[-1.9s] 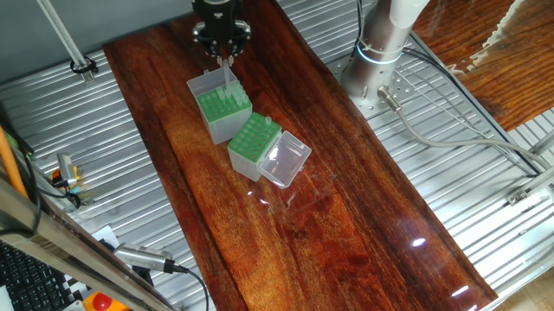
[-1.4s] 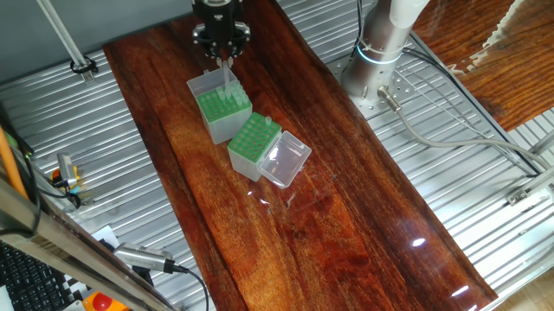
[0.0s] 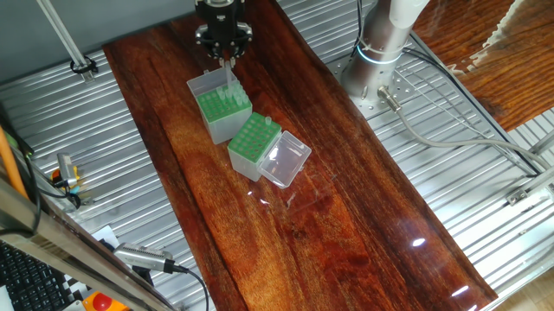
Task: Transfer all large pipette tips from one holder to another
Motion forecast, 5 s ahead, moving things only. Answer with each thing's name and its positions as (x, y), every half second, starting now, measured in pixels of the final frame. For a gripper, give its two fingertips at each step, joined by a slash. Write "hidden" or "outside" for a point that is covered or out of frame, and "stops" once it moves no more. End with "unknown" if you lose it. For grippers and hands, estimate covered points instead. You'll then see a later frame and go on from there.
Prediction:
clear pipette tip: (229, 80) (230, 82) (230, 84) (230, 86) (232, 89) (233, 93) (235, 99) stops
gripper: (229, 64)/(225, 65) (230, 65)/(226, 66) (230, 68)/(226, 69) (231, 73)/(227, 73) (232, 76)/(228, 76) (233, 78)/(229, 78) stops

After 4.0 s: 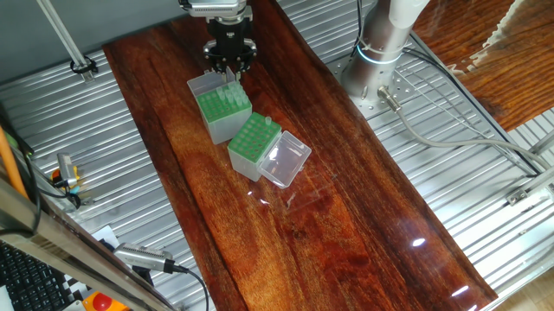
gripper: (234, 79)/(228, 79) (234, 79)/(228, 79) (236, 80)/(228, 80) (241, 83)/(240, 83) (244, 84)/(244, 84) (244, 80)/(244, 80) (253, 85)/(249, 85) (272, 97)/(259, 94) (274, 97)/(259, 94) (271, 116)/(257, 111) (274, 116)/(260, 112)

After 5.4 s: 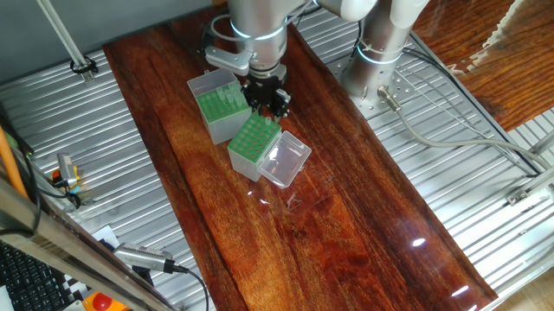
clear pipette tip: (269, 132) (269, 132) (269, 132) (269, 129) (267, 119) (263, 106) (261, 100) (258, 96) (257, 95) (247, 90) (235, 84)
gripper: (275, 119)/(262, 114) (276, 120)/(262, 115) (275, 122)/(263, 117) (271, 116)/(267, 115) (268, 104)/(265, 102) (263, 92)/(259, 90) (262, 83)/(258, 82) (259, 80)/(255, 79) (258, 80)/(254, 78) (237, 71)/(233, 70) (235, 69)/(231, 68)

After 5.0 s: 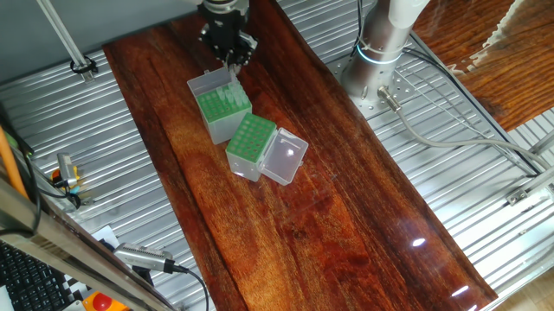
clear pipette tip: (235, 84) (225, 81) (227, 84) (228, 83) (229, 83) (230, 83) (231, 85) (230, 92) (230, 97) (232, 102) (232, 103)
gripper: (235, 69)/(231, 68) (227, 67)/(223, 66) (228, 69)/(224, 68) (231, 68)/(227, 67) (230, 69)/(227, 68) (231, 69)/(227, 68) (232, 70)/(228, 69) (230, 78)/(226, 77) (231, 85)/(227, 83) (232, 91)/(228, 90) (236, 92)/(223, 87)

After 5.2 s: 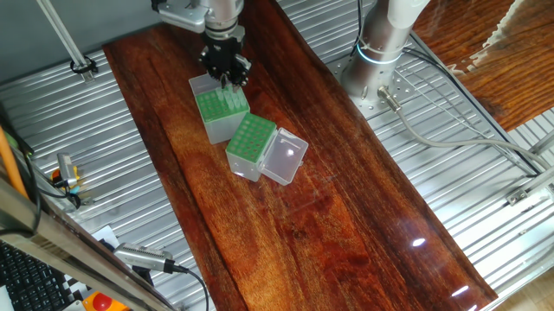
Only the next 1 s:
gripper: (236, 90)/(222, 85) (228, 83)/(228, 83) (218, 84)/(218, 84)

